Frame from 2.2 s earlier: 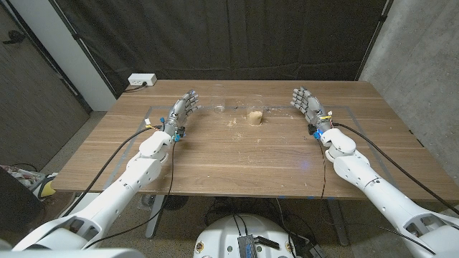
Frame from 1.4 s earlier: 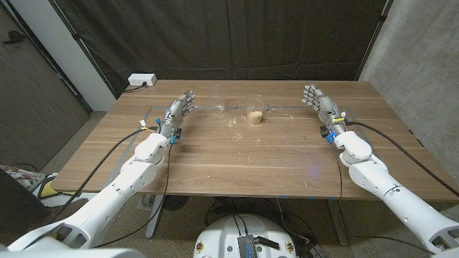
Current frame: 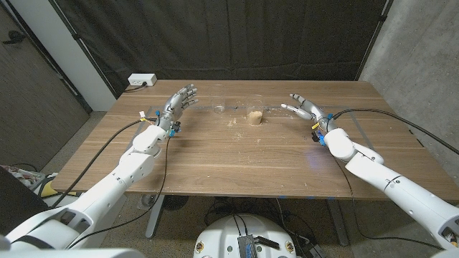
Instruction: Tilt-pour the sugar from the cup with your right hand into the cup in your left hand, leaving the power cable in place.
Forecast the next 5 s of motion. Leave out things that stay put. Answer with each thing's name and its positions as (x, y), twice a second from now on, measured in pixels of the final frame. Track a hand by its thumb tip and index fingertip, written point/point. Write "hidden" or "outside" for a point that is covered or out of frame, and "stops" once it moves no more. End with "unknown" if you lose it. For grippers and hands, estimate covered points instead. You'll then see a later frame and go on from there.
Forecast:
left robot hand: (198, 100)/(195, 88) (200, 101)/(198, 89) (201, 102)/(200, 89) (201, 101)/(199, 88) (199, 101)/(198, 89) (198, 102)/(196, 89) (196, 102)/(194, 89) (194, 103)/(192, 91) (191, 104)/(189, 92) (187, 105)/(185, 92) (187, 104)/(184, 92)
right robot hand: (281, 105)/(290, 95) (279, 112)/(289, 98) (277, 117)/(287, 102) (272, 119)/(284, 104) (266, 120)/(278, 105) (260, 120)/(271, 104) (254, 117)/(265, 101) (249, 115)/(260, 99) (244, 115)/(255, 98) (240, 114)/(252, 97) (241, 112)/(253, 97)

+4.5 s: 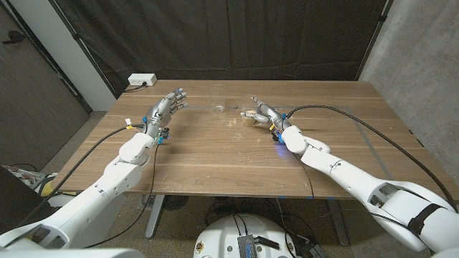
clear plastic cup with sugar: (249, 110) (249, 109) (250, 108) (253, 107) (256, 107) (257, 107) (258, 103) (264, 100) (273, 95) (282, 90) (288, 88)
right robot hand: (240, 114)/(252, 97) (241, 112)/(253, 97) (243, 110)/(255, 98) (246, 108)/(258, 98) (248, 109)/(260, 100) (249, 110)/(261, 100) (250, 107)/(261, 96) (255, 103)/(266, 93) (264, 97)/(273, 89) (274, 91)/(282, 85) (281, 88)/(289, 83)

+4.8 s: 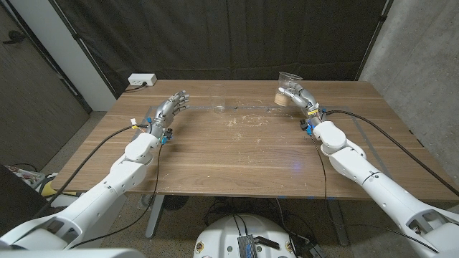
clear plastic cup with sugar: (287, 88) (290, 87) (294, 85) (298, 84) (300, 84) (302, 85) (304, 85) (305, 86) (307, 87) (310, 88) (313, 88)
left robot hand: (189, 106)/(187, 94) (191, 105)/(186, 93) (193, 103)/(185, 91) (195, 102)/(184, 90) (196, 105)/(184, 92) (197, 108)/(183, 93) (198, 109)/(184, 94) (200, 108)/(185, 94) (203, 107)/(189, 93) (209, 106)/(196, 93) (213, 105)/(200, 92)
right robot hand: (279, 89)/(288, 83) (283, 87)/(291, 82) (287, 86)/(295, 81) (290, 85)/(299, 80) (292, 85)/(301, 80) (294, 85)/(303, 80) (295, 86)/(304, 81) (297, 86)/(306, 81) (299, 87)/(308, 82) (302, 88)/(311, 83) (304, 88)/(313, 84)

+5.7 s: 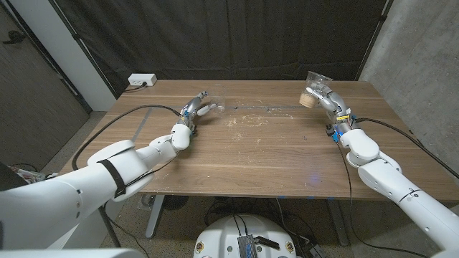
clear plastic cup with sugar: (315, 89) (316, 89) (317, 90) (318, 90) (320, 91) (321, 91) (323, 93) (324, 93) (324, 92) (320, 91) (315, 91)
empty clear plastic cup: (218, 99) (219, 99) (220, 99) (221, 99) (222, 100) (223, 101) (225, 101) (227, 102) (226, 102) (225, 100) (224, 94)
left robot hand: (217, 105)/(207, 92) (222, 103)/(212, 93) (226, 103)/(216, 93) (229, 102)/(219, 92) (229, 102)/(219, 92) (229, 104)/(220, 96) (232, 104)/(223, 96) (233, 105)/(225, 96) (231, 105)/(224, 97) (230, 103)/(223, 95) (230, 99)/(223, 89)
right robot hand: (306, 88)/(316, 85) (308, 89)/(317, 85) (309, 89)/(319, 86) (310, 90)/(320, 86) (312, 90)/(321, 87) (313, 91)/(321, 87) (315, 91)/(323, 88) (317, 92)/(324, 89) (316, 91)/(324, 88) (312, 90)/(320, 87) (307, 89)/(315, 86)

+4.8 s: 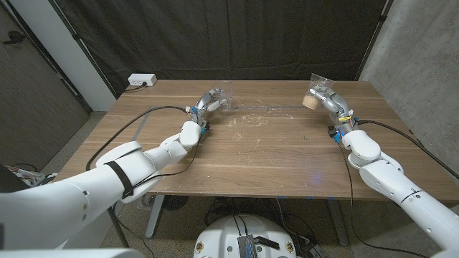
clear plastic cup with sugar: (317, 91) (310, 90) (304, 88) (299, 89) (297, 90) (296, 92) (298, 91) (299, 83) (298, 72) (296, 63) (291, 55)
empty clear plastic cup: (224, 95) (224, 92) (223, 89) (221, 91) (221, 93) (225, 89) (228, 89) (230, 90) (232, 91) (234, 92) (236, 93)
left robot hand: (229, 100)/(223, 90) (230, 97)/(222, 87) (231, 94)/(222, 84) (227, 96)/(219, 86) (226, 97)/(219, 88) (233, 92)/(225, 84) (236, 90)/(228, 83) (237, 90)/(229, 84) (238, 91)/(230, 85) (240, 92)/(232, 86) (241, 93)/(234, 87)
right robot hand: (310, 90)/(318, 87) (302, 89)/(311, 86) (295, 89)/(304, 84) (290, 91)/(299, 85) (288, 93)/(297, 86) (288, 95)/(297, 88) (289, 93)/(298, 86) (290, 86)/(299, 79) (289, 77)/(299, 68) (286, 69)/(297, 58) (282, 61)/(293, 50)

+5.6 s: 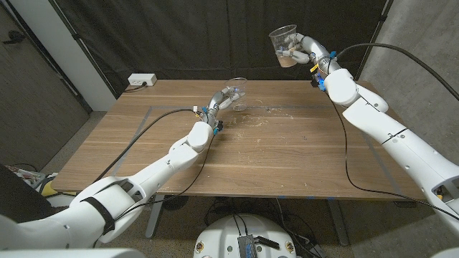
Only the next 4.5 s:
clear plastic cup with sugar: (285, 45) (276, 45) (267, 49) (262, 55) (259, 62) (256, 68) (255, 69) stops
right robot hand: (276, 52)/(288, 39) (268, 53)/(279, 37) (260, 59)/(269, 41) (254, 66)/(262, 47) (252, 73)/(257, 53) (249, 80)/(253, 59) (249, 82)/(252, 61) (250, 84)/(251, 62) stops

